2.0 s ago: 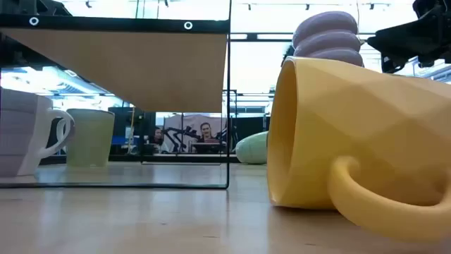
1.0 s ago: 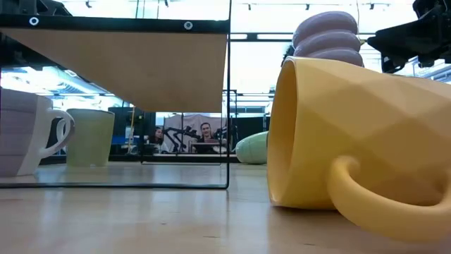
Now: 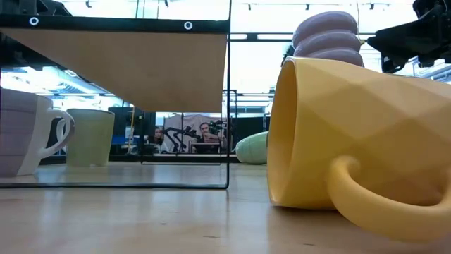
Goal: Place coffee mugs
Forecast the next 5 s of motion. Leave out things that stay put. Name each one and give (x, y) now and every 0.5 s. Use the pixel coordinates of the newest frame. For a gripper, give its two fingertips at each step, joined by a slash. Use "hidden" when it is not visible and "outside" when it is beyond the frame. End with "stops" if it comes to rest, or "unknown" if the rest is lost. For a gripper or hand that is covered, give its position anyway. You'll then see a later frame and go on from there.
purple ribbed mug: (330, 52) (330, 52) (330, 52) (330, 52) (330, 52) (330, 52) (330, 52) (328, 52) (326, 52) (321, 53) (317, 33)
robot's right gripper: (375, 37)/(368, 42) (376, 36)/(368, 42) (376, 17)/(364, 30) outside/(357, 20) (355, 21)/(343, 36) (348, 42)/(335, 56) (350, 55)/(334, 69) (344, 63)/(336, 69) (341, 63)/(337, 65) (338, 54)/(334, 57) (325, 7)/(323, 10)

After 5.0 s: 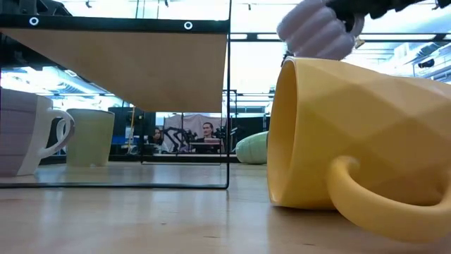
purple ribbed mug: (317, 33) (293, 28) (252, 24) (230, 33) (213, 52) (206, 65) (206, 73) (207, 79) stops
robot's right gripper: (325, 7)/(323, 10) (300, 2)/(299, 5) (264, 6)/(265, 8) (245, 17)/(246, 19) (217, 41)/(218, 43) (213, 56)/(214, 57) (214, 63)/(216, 64) (216, 67)/(220, 69) (215, 69)/(222, 73) (217, 66)/(224, 70) (229, 54)/(235, 57)

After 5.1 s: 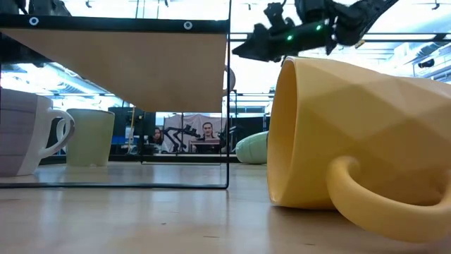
robot's left gripper: (123, 47)/(121, 38) (115, 34)/(117, 27) (81, 47)/(84, 44) (59, 67)/(58, 68) (64, 81)/(59, 83) (68, 92)/(64, 93) (69, 100)/(65, 100) (55, 121)/(50, 121) (56, 120)/(51, 121) (57, 120)/(52, 121) (70, 114)/(66, 116)
robot's right gripper: (234, 50)/(240, 53) (258, 44)/(262, 48) (262, 53)/(265, 56) stops

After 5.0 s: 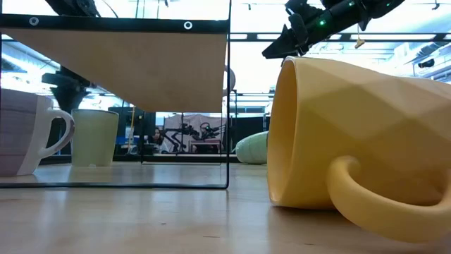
pale green mug: (94, 138) (94, 138) (96, 138) (101, 138) (104, 138) (100, 138) hidden hidden (135, 34) hidden hidden
robot's left gripper: (70, 114)/(66, 116) (80, 113)/(73, 114) (81, 119)/(72, 118) (81, 127)/(74, 126) (78, 126)/(75, 126) (72, 122)/(70, 122) (77, 92)/(76, 91) (95, 52)/(94, 51) (109, 37)/(109, 35) (122, 53)/(122, 51) (129, 62)/(128, 60)

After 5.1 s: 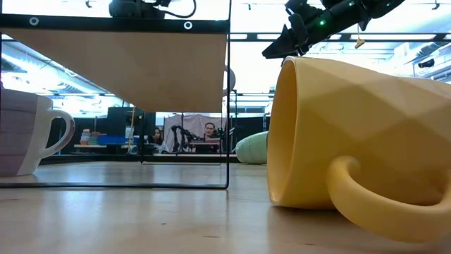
robot's left gripper: (130, 62)/(130, 61) (133, 63)/(133, 62) (136, 63)/(136, 62) (135, 63)/(135, 62) (137, 64)/(137, 62) (133, 56)/(133, 53) (113, 38)/(116, 30) (88, 35)/(89, 24) (28, 58)/(25, 53) (7, 93)/(2, 94) (2, 110)/outside

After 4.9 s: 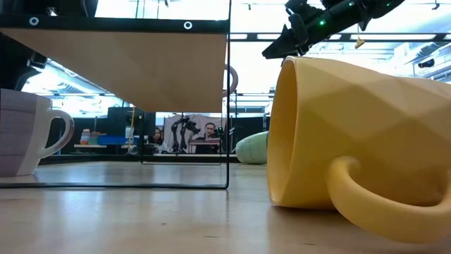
lilac and white mug: (21, 133) (17, 130) (13, 128) (15, 98) (32, 33) (83, 3) (148, 8) (174, 28) hidden hidden hidden
robot's left gripper: (2, 106)/outside (2, 112)/outside outside (5, 81)/(4, 81) (44, 22)/(42, 21) outside (154, 7)/(154, 5) (180, 41)/(180, 40) (183, 54)/(184, 53) (183, 57)/(184, 56) (185, 60)/(185, 59)

